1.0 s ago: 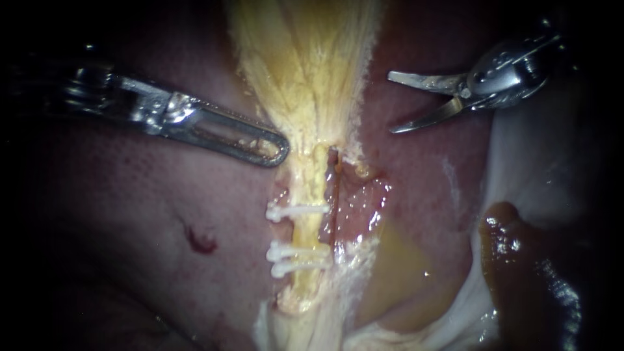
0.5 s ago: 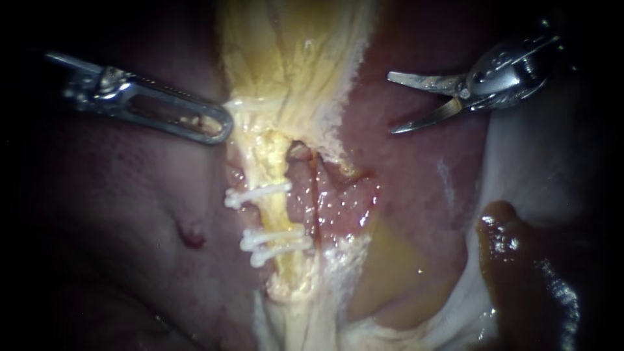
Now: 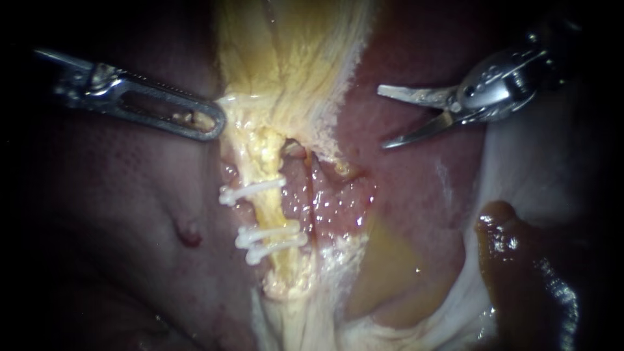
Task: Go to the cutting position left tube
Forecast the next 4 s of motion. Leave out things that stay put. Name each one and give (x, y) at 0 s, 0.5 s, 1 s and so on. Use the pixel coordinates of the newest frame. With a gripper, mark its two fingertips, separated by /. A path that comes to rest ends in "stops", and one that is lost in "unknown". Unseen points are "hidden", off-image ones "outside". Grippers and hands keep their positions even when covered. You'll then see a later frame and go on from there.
left gripper: (223, 119)/(220, 126) (224, 119)/(221, 126) (226, 121)/(223, 127) (228, 122)/(225, 129) (230, 124)/(228, 130) (235, 125)/(233, 132) stops
right gripper: (378, 90)/(382, 146) (323, 156)/(318, 218) (298, 189)/(299, 244) (292, 194)/(294, 245) (279, 199)/(280, 249) (253, 207)/(256, 256) (223, 209)/(228, 256) (208, 218)/(217, 264) (196, 224)/(208, 272)

